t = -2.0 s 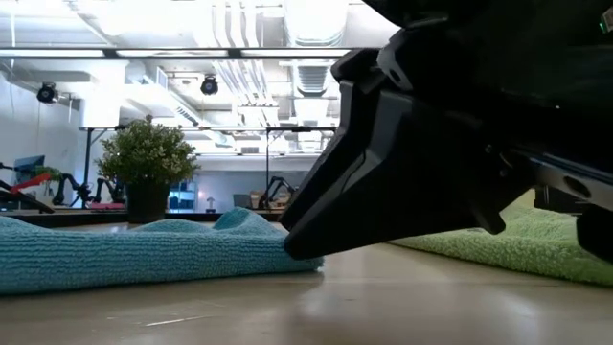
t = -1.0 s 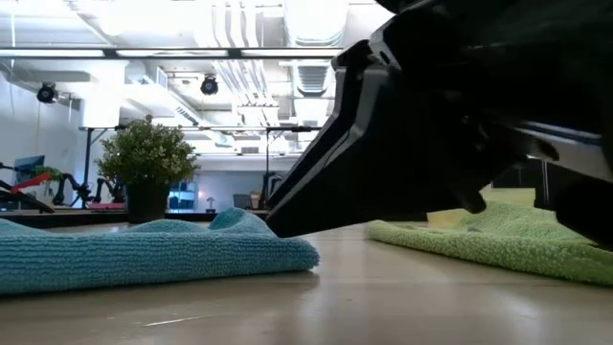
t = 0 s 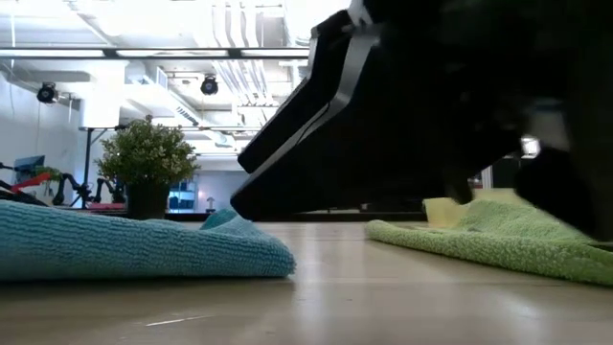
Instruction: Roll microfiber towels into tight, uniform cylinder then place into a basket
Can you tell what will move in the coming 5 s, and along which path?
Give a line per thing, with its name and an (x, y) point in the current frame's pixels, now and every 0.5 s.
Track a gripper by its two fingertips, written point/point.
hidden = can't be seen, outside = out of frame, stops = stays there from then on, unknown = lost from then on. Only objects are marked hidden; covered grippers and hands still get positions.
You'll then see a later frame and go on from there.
blue microfiber towel: (132, 245) (125, 238) (123, 236) (124, 232) (125, 250) (123, 261) (122, 260) (122, 260) (122, 260) (122, 262) (115, 267)
robot's right gripper: (234, 203)/(240, 165) (214, 265)/(219, 214) (207, 264)/(208, 259) (155, 263)/(155, 263) (136, 209)/(136, 210) (149, 252)/(149, 252) (148, 249)/(148, 249) (149, 250)/(149, 250) (150, 251)/(150, 251) (151, 252)/(151, 252) (143, 242)/(149, 247)

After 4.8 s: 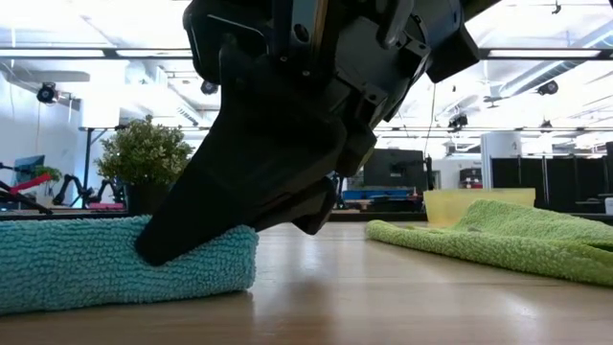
blue microfiber towel: (121, 263) (105, 274) (114, 263) (123, 251) (102, 234) (85, 216) (78, 204) (67, 227) (55, 251) (47, 269) (53, 269)
robot's right gripper: (149, 251)/(149, 252) (121, 145)/(138, 176) (47, 43)/(80, 32) (167, 245)/(157, 198) (150, 263)/(140, 241) (124, 186)/(124, 186) (111, 121)/(111, 122) (84, 302)/(84, 302) (64, 325)/(65, 325) (58, 330)/(59, 330) (60, 339)/(60, 339)

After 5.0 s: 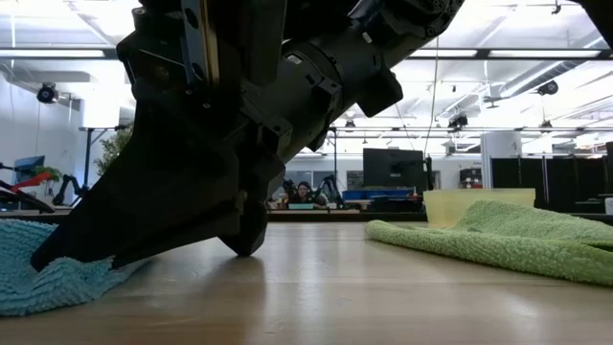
blue microfiber towel: (53, 269) (53, 268) (53, 268) (53, 268) (53, 268) (54, 269) (53, 270) (62, 256) (77, 235) stops
robot's right gripper: (60, 339)/(60, 339) outside outside outside outside outside outside (110, 161)/(126, 172) (126, 162)/(122, 140) (150, 202)/(114, 130) (133, 224)/(84, 158)

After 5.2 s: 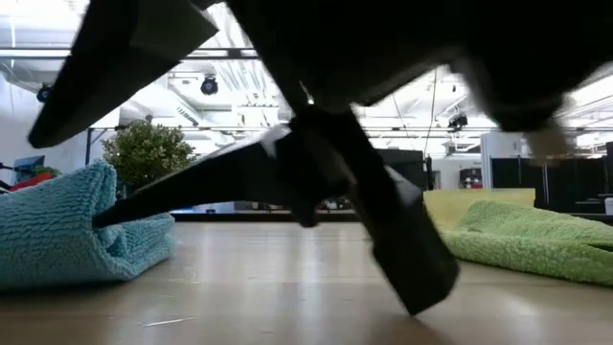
blue microfiber towel: (77, 234) (77, 236) (61, 254) (46, 273) (60, 273) (68, 262) (75, 249) (92, 247) (110, 246) (125, 244) (126, 247)
robot's right gripper: (105, 234)/(55, 177) (80, 245)/(34, 194) (39, 237)/(37, 233) outside outside outside outside outside (135, 229)/(135, 230) (166, 228)/(167, 228) (168, 234)/(169, 234)

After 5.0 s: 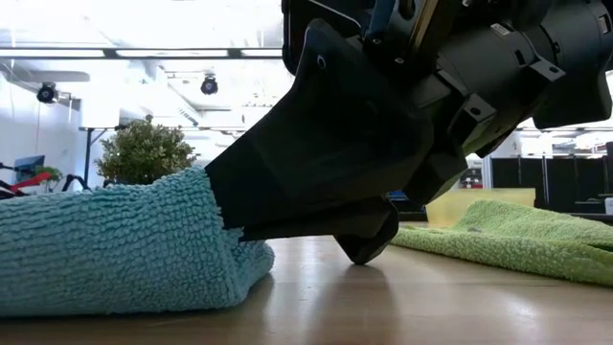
blue microfiber towel: (126, 247) (126, 247) (126, 246) (116, 199) (131, 210) (137, 222) (142, 246) (146, 232) (144, 228) (140, 230) (137, 231)
robot's right gripper: (168, 234)/(169, 234) (169, 236)/(169, 236) (165, 234)/(165, 234) (154, 177)/(155, 177) (228, 261)/(228, 261) (264, 309)/(265, 309) (275, 305)/(277, 304) (357, 173)/(324, 144) (309, 170)/(270, 113) (277, 212)/(238, 173) (251, 227)/(219, 199)

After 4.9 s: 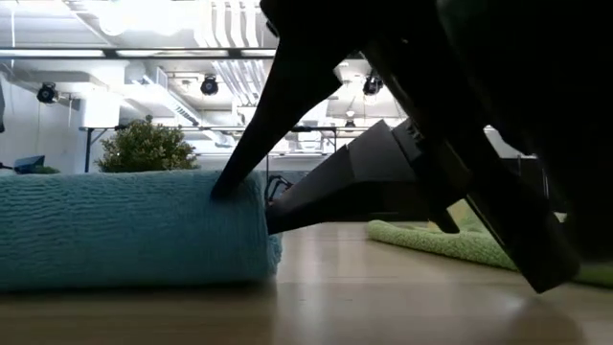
blue microfiber towel: (137, 231) (137, 230) (142, 250) (161, 220) (162, 241) (166, 235) (165, 237) (164, 239) (166, 235) stops
robot's left gripper: outside outside outside outside outside outside outside outside (54, 143)/outside (104, 111)/(39, 156) (148, 159)/(51, 205)
robot's right gripper: (253, 220)/(222, 192) (200, 219)/(169, 184) (235, 272)/(234, 271) (249, 169)/(249, 169) (301, 258)/(301, 258) (286, 271)/(286, 271) (307, 296)/(307, 296) (333, 329)/(333, 329) (338, 335)/(338, 335) (335, 331)/(335, 331) (326, 323)/(326, 323)

